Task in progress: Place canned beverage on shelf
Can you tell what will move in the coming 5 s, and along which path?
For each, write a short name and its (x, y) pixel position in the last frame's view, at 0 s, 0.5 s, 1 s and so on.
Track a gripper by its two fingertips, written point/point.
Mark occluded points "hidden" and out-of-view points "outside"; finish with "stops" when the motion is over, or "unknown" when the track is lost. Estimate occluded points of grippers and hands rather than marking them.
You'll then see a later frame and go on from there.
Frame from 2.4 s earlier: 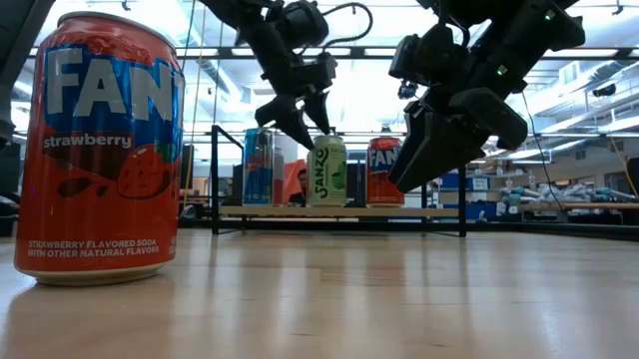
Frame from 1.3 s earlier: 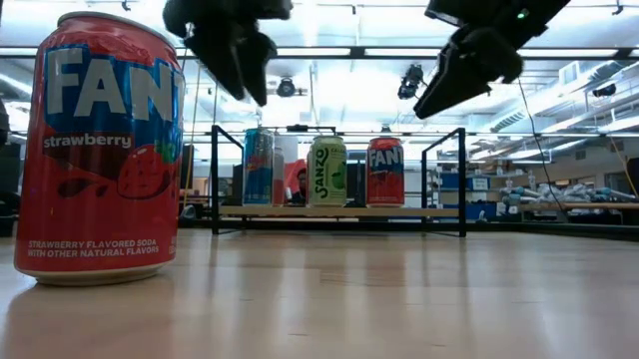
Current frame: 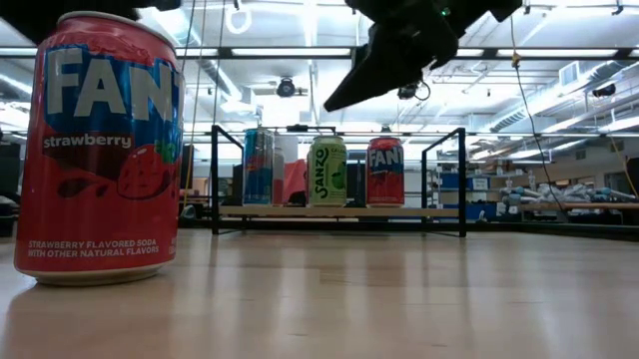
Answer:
red strawberry Fanta can: (102, 150) (102, 150) (102, 150) (102, 150) (102, 150) (102, 150) (102, 150) (100, 149) (94, 149) (89, 148) (83, 146)
robot's left gripper: (161, 120)/(105, 89) (100, 89)/outside (77, 58)/outside (89, 71)/outside (120, 82)/(46, 10) (130, 76)/outside (156, 80)/(124, 2) (150, 97)/(119, 14) (159, 55)/outside (148, 50)/outside (162, 53)/outside
robot's right gripper: (334, 105)/(327, 107) (330, 95)/(322, 102) (331, 89)/(327, 97) (340, 76)/(336, 84) stops

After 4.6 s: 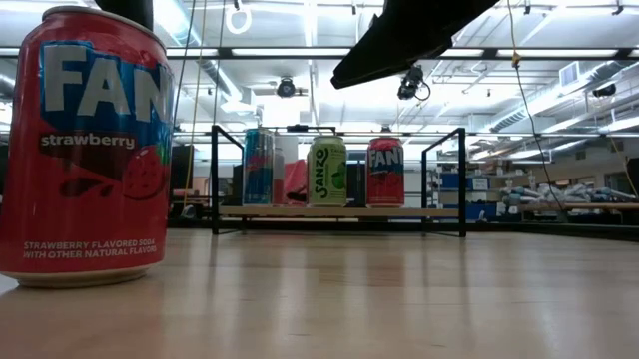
red strawberry Fanta can: (88, 148) (82, 146) (77, 144) (140, 154) (221, 167) (270, 175) (266, 178) stops
robot's left gripper: (144, 46)/outside (168, 56)/outside (147, 126)/outside (177, 128)/(72, 115) (261, 141)/(186, 152) (301, 146)/(232, 163) (311, 138)/(235, 162) (290, 67)/(219, 82) (184, 77)/(100, 71) (178, 76)/(102, 75) (172, 86)/(118, 70)
robot's right gripper: (338, 78)/(335, 86) (338, 77)/(334, 85) (338, 76)/(334, 85) (345, 86)/(340, 93) (407, 131)/(397, 134) (436, 127)/(424, 134) (440, 116)/(430, 125) (401, 93)/(394, 101) (338, 48)/(335, 63) (313, 14)/(312, 35) (266, 38)/(270, 51)

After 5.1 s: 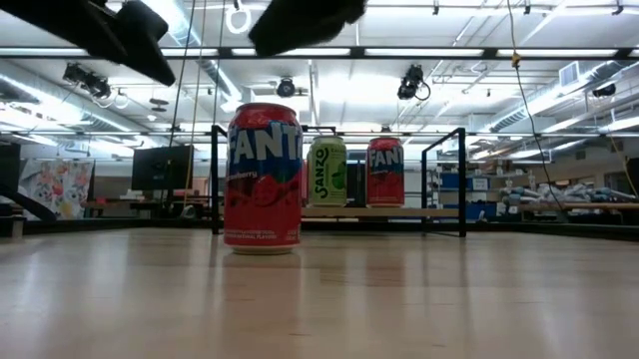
red strawberry Fanta can: (263, 178) (263, 178) (263, 178) (272, 179) (281, 179) (311, 166) (342, 152) (372, 140) (407, 159) (418, 164) (422, 167)
robot's left gripper: (173, 83)/(123, 62) (191, 86)/(161, 58) (182, 110)/(169, 83) (170, 125)/(159, 101) (169, 126)/(158, 103) (169, 126)/(158, 103) (167, 128)/(157, 103) (159, 134)/(148, 107) stops
robot's right gripper: (256, 40)/(260, 53) (241, 65)/(252, 83) (246, 116)/(248, 123) (252, 141)/(254, 148) (272, 146)/(267, 149) (301, 120)/(292, 126) (338, 108)/(326, 113) (363, 116)/(352, 119) (397, 136)/(390, 137) (410, 147)/(405, 144) (416, 153)/(412, 150)

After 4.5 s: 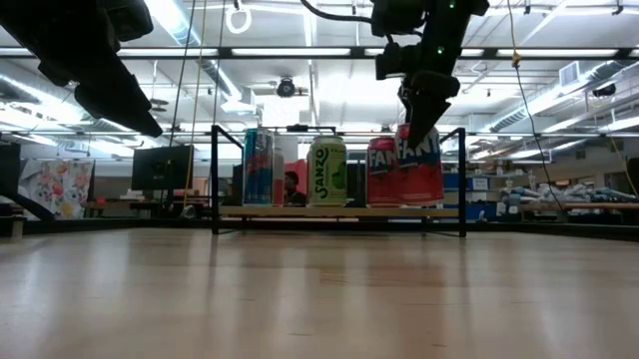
robot's left gripper: (160, 133)/(148, 108) (160, 133)/(148, 108) (162, 131)/(145, 110) (162, 131)/(145, 110) (162, 131)/(145, 110) (162, 131)/(145, 110) (161, 132)/(143, 110) (164, 130)/(141, 115) (188, 71)/(183, 69) (189, 19)/outside (176, 15)/outside
robot's right gripper: (410, 147)/(405, 144) (416, 153)/(412, 150) (415, 155)/(411, 153) (410, 153)/(403, 153) (410, 153)/(398, 152) (411, 161)/(399, 158) (408, 153)/(398, 150) (397, 119)/(390, 120) (400, 54)/(400, 64) (424, 31)/(426, 50) (461, 35)/(463, 59)

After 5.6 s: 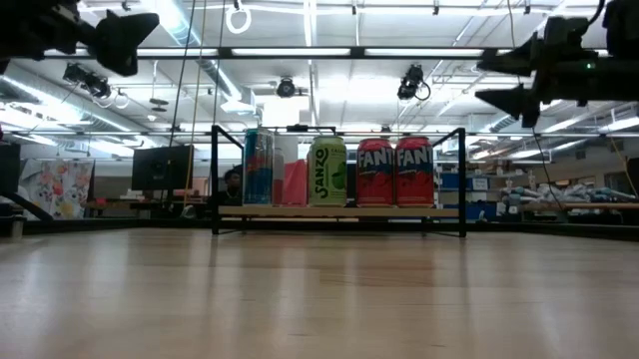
robot's left gripper: (158, 14)/outside (141, 40)/outside (141, 56)/(78, 0) stops
robot's right gripper: (474, 63)/(473, 91) (480, 72)/(479, 105) stops

